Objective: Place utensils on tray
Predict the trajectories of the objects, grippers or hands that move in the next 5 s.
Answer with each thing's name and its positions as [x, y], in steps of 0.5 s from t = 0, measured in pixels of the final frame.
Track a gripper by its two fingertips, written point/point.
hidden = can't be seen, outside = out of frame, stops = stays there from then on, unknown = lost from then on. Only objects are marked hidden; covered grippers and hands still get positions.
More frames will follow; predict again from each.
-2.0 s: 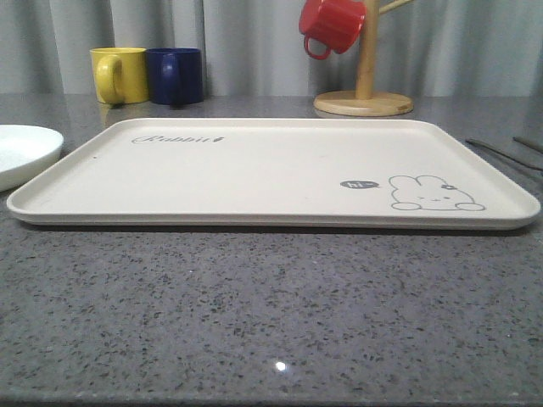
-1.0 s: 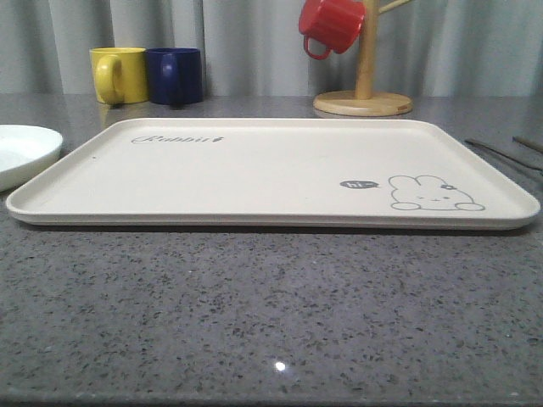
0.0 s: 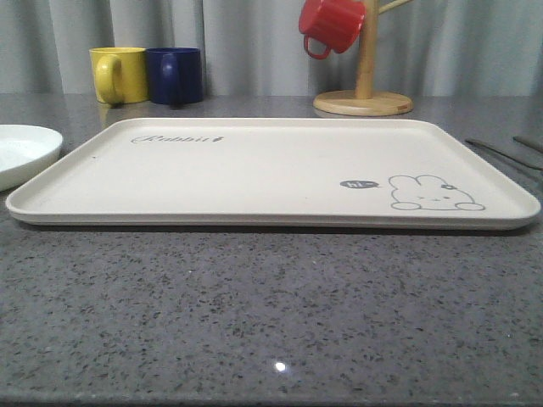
white plate: [22, 155] [22, 155] [23, 154] [24, 153] [36, 148] [88, 127] [141, 105] [180, 128] [194, 155] [197, 161] [197, 161]
robot's left gripper: outside outside outside outside outside outside [31, 18]/[32, 18] [122, 106]/[123, 106] [123, 128]/[135, 126] [104, 58]/[131, 53] outside

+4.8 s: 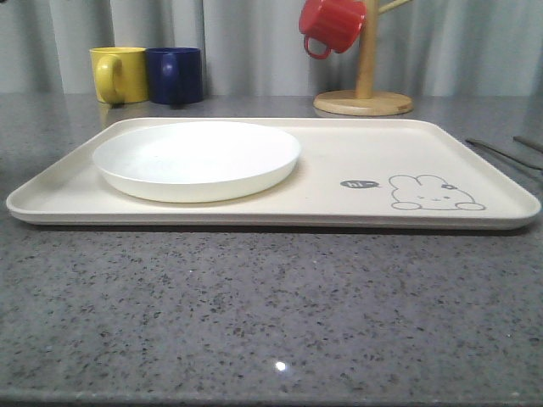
metal fork: [511, 157] [511, 157] [511, 157] [511, 157] [511, 157] [511, 157] [511, 157] [511, 157] [511, 157] [511, 157] [508, 133]
robot's right gripper: outside outside outside outside outside outside outside outside [517, 143]/outside [513, 165]/outside [522, 158]/[529, 158]

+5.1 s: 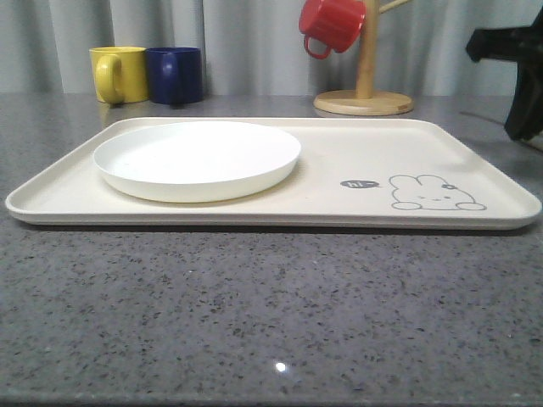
metal fork: [507, 126] [421, 132] [365, 155] [351, 171] stops
pair of metal chopsticks: [531, 144] [531, 144] [531, 144] [531, 144] [531, 144] [531, 144] [531, 144] [531, 144] [529, 132] [477, 114] [419, 143]
robot's right gripper: [522, 135]/[529, 135] [411, 96]/[418, 98] [342, 138]/[349, 139] [334, 154]/[351, 156] [333, 113]/[374, 119] [523, 74]/outside outside outside outside [472, 76]/[484, 78] [402, 129]/[412, 131]

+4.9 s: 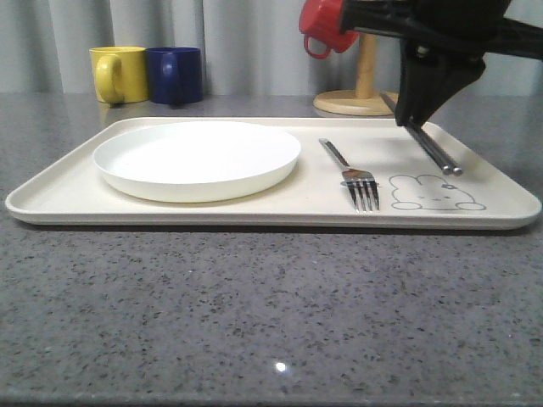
pair of metal chopsticks: [422, 137] [406, 170] [400, 174] [396, 177] stops
robot's right gripper: [407, 118]/[418, 120] [393, 149]/[404, 150] [385, 144]/[416, 148] [533, 99]/outside outside outside outside outside [442, 105]/[449, 106] [429, 153]/[435, 153] [418, 151]/[446, 154]

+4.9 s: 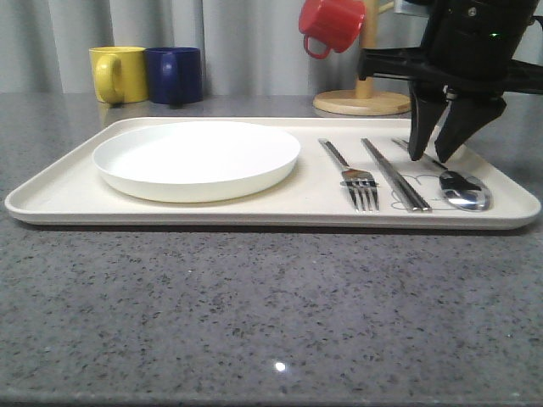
robot's right gripper: [419, 151]/[444, 154] [474, 43]/[505, 45] outside outside outside outside outside outside stops

